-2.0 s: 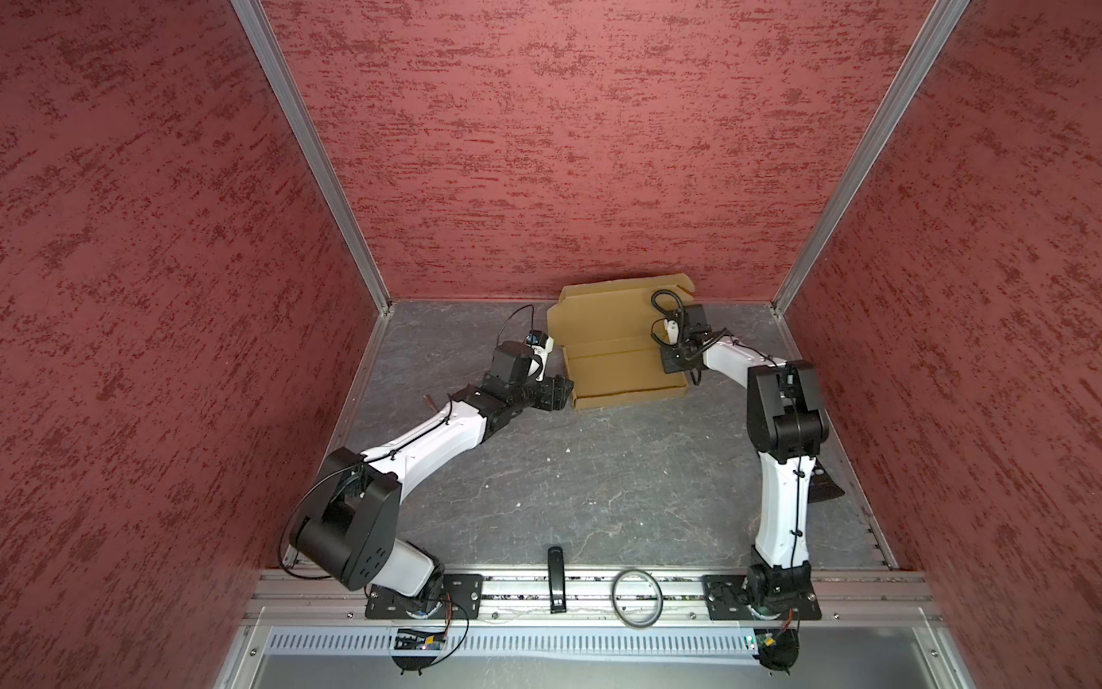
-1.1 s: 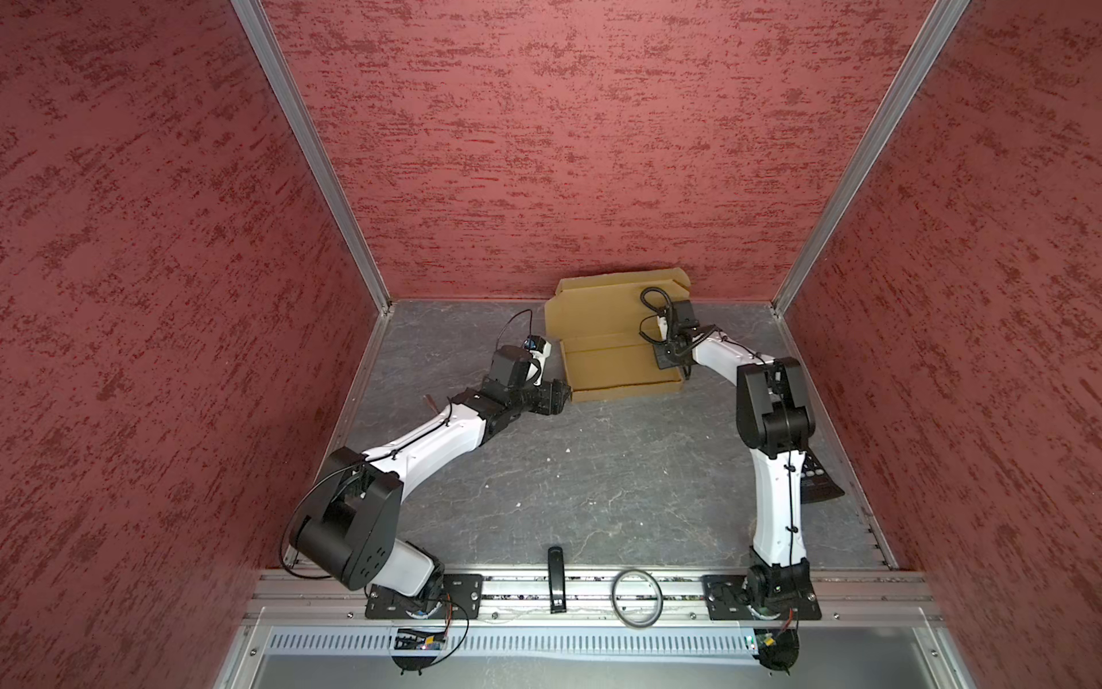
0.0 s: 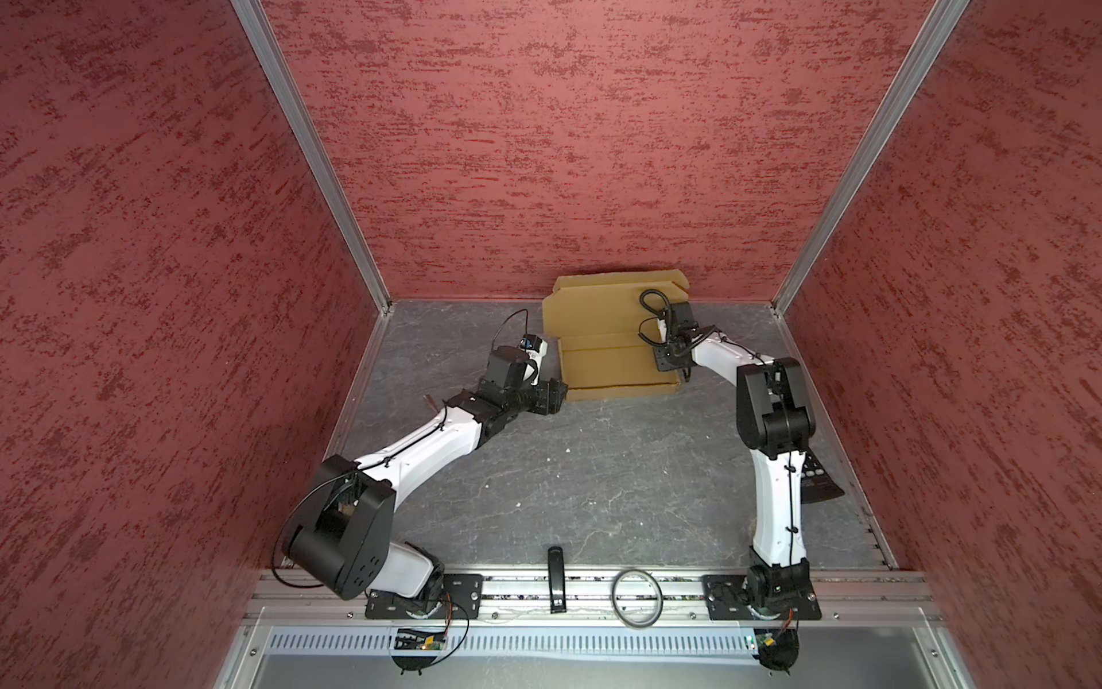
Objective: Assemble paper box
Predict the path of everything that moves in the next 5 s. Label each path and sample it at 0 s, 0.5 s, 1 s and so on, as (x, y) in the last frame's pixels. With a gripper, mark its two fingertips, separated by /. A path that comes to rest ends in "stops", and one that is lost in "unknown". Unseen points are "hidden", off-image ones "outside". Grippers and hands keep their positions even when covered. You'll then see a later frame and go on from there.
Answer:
robot's left gripper: (540, 383)/(567, 388) (538, 372)/(566, 377) (528, 337)/(556, 338) (525, 321)/(551, 321) (529, 299)/(552, 300) (544, 302)/(557, 304) (549, 301)/(561, 303) (550, 300)/(562, 301) (554, 302)/(565, 304) (554, 304)/(563, 305) (549, 310)/(559, 310)
robot's right gripper: (665, 361)/(675, 359) (666, 369)/(680, 367) (668, 363)/(686, 360) (675, 342)/(694, 340) (681, 326)/(700, 326) (682, 320)/(700, 321) (683, 312)/(703, 313) (678, 308)/(694, 308) (677, 300)/(686, 300) (678, 303)/(680, 303) (677, 312)/(677, 312)

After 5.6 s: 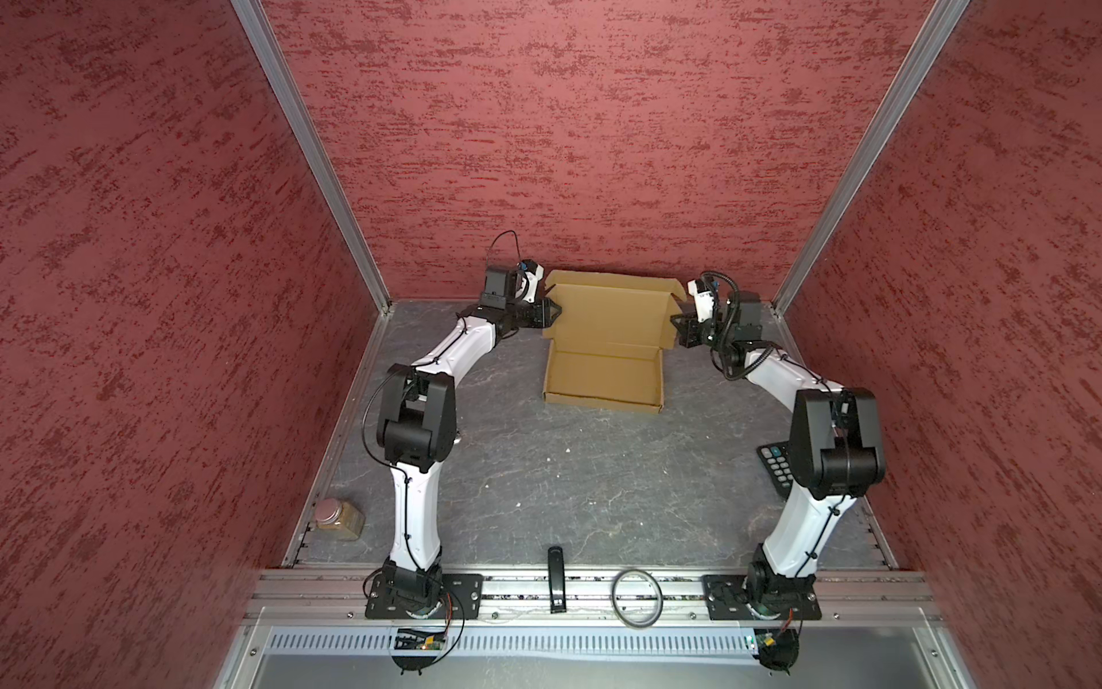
brown cardboard box: (610, 339) (608, 344) (606, 350) (606, 354) (608, 355) (607, 357) (606, 360) (606, 366) (607, 374) stops
robot's left gripper: (547, 309)/(561, 309) (550, 309)/(556, 309) (550, 316)/(552, 316) (549, 322)/(551, 322) (551, 323)/(553, 323) (552, 326)/(555, 326) (553, 337)/(555, 337) (552, 346)/(554, 346) (552, 361)/(554, 361) stops
robot's right gripper: (673, 318)/(673, 318) (669, 322)/(669, 322) (669, 320)/(669, 320) (661, 333)/(666, 332) (666, 330)/(668, 330) (661, 335)/(666, 334) (660, 348)/(663, 348) (657, 357)/(662, 356) (654, 372)/(661, 371) (655, 372)/(666, 370) (664, 381)/(676, 379)

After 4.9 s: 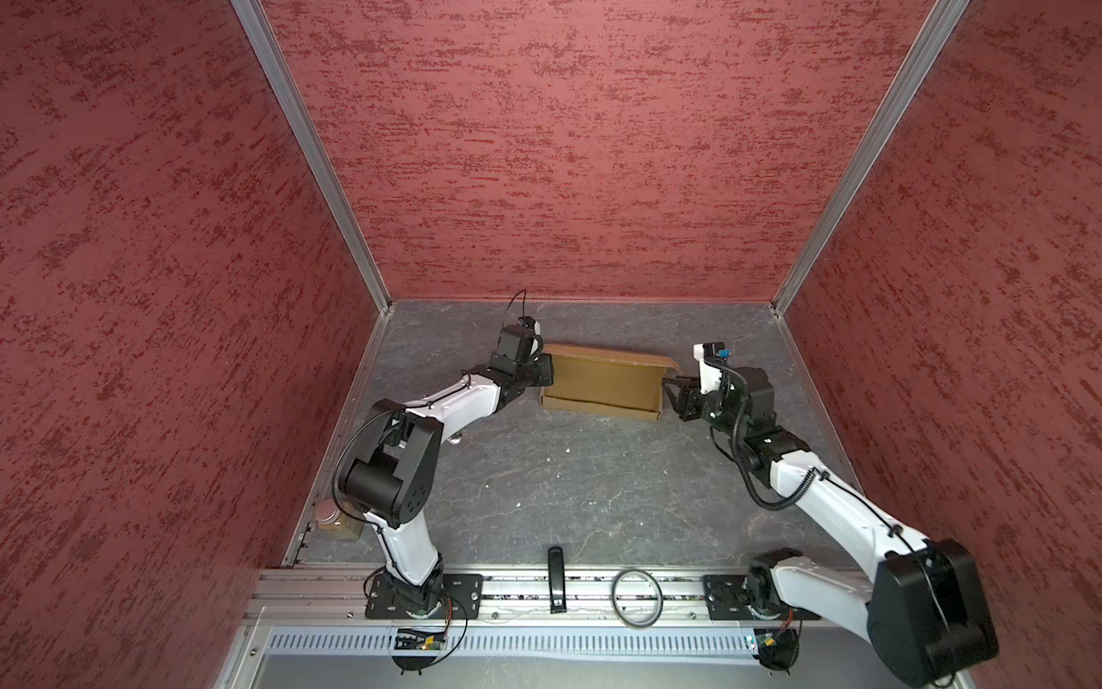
robot's left gripper: (547, 364)/(550, 364) (547, 369)/(549, 369) (549, 372)/(552, 372) (545, 373)/(559, 372) (536, 376)/(556, 376) (521, 392)/(546, 390) (514, 383)/(541, 379) (529, 385)/(554, 381) (532, 391)/(552, 388) (536, 388)/(548, 386) (534, 382)/(549, 379)
robot's right gripper: (661, 381)/(673, 380) (664, 356)/(675, 355) (642, 335)/(650, 335) (637, 353)/(645, 353) (636, 355)/(643, 355) (635, 364)/(642, 365) (634, 381)/(641, 382) (635, 385)/(642, 386) (635, 387)/(642, 388) (635, 389)/(642, 389) (634, 378)/(648, 379)

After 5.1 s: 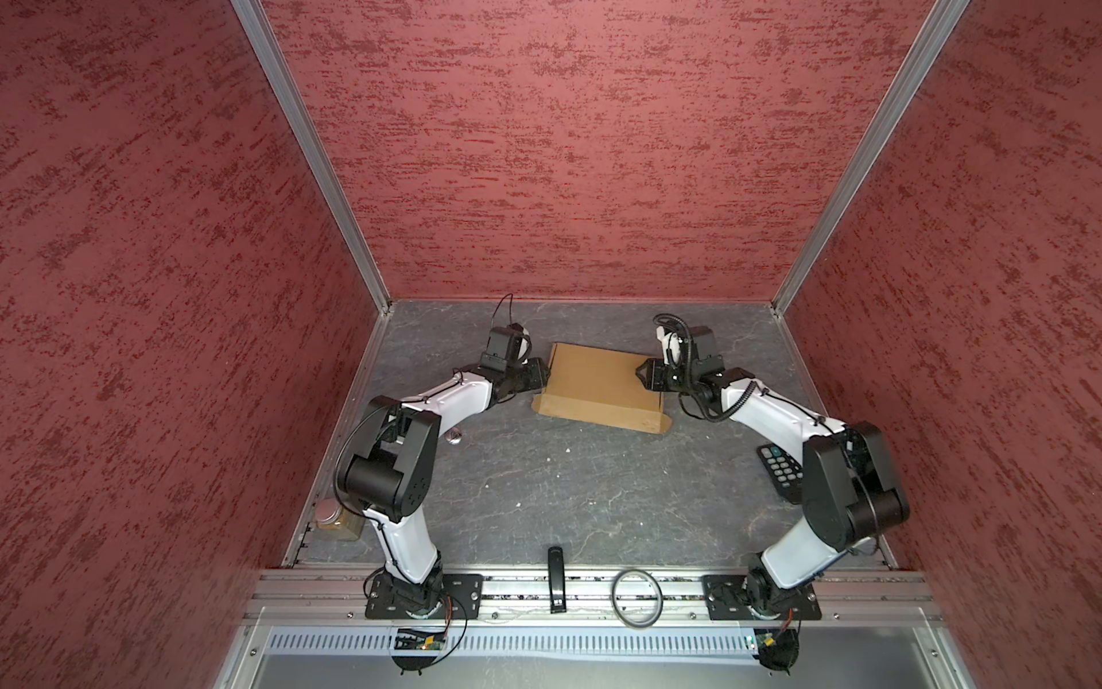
brown cardboard box: (603, 388) (603, 388) (602, 387) (600, 386) (599, 385) (596, 383) (594, 380) (594, 376) (593, 374) stops
robot's right gripper: (636, 372)/(651, 373) (643, 371)/(657, 372) (645, 375)/(659, 377) (647, 375)/(661, 377) (647, 381)/(671, 388) (647, 378)/(668, 389) (640, 381)/(658, 394) (632, 377)/(646, 390) (631, 372)/(641, 382) stops

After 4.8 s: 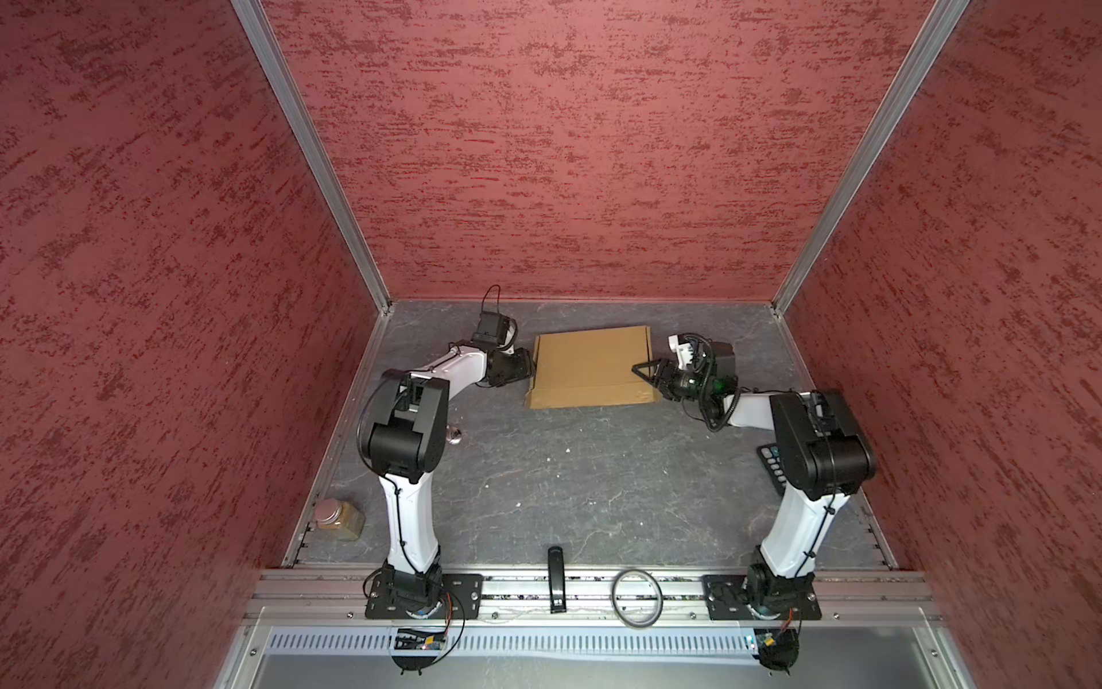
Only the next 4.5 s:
brown cardboard box: (592, 367) (593, 365) (594, 362) (594, 360) (593, 356) (594, 352) (593, 351) (593, 347) stops
robot's left gripper: (517, 375)/(537, 368) (516, 360)/(540, 352) (501, 363)/(527, 349) (514, 360)/(534, 348) (523, 352)/(539, 342) (531, 345)/(547, 336) (530, 346)/(545, 336) (540, 342)/(552, 332) (552, 335)/(562, 326) (554, 334)/(561, 327)
robot's right gripper: (633, 368)/(640, 376) (633, 370)/(640, 377) (635, 366)/(641, 373) (638, 357)/(643, 364) (639, 353)/(642, 360) (644, 347)/(647, 354) (643, 347)/(645, 353) (644, 341)/(645, 347) stops

